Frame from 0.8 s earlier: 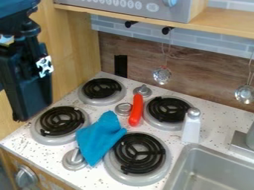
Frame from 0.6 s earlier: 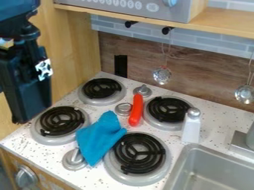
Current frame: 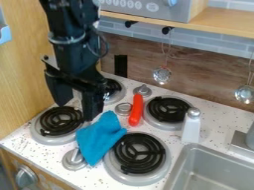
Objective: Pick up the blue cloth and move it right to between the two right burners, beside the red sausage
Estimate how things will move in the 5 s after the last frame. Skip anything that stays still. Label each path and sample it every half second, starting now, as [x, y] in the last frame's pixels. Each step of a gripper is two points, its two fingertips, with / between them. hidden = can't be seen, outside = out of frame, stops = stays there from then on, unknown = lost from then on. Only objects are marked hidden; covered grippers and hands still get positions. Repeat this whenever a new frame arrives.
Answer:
blue cloth: [100, 137] [100, 137] [100, 137] [100, 137] [99, 138] [99, 141] [98, 153] [113, 170] [138, 175] [149, 159] [151, 139]
black robot gripper: [63, 105]/[89, 120] [63, 105]/[83, 118] [65, 117]/[87, 126] [73, 127]/[96, 133] [81, 134]/[98, 139] [86, 142]/[98, 145] [87, 154]/[96, 157] [101, 169]/[109, 175] [124, 172]/[132, 180] [137, 155]/[145, 162] [141, 135]/[149, 140]

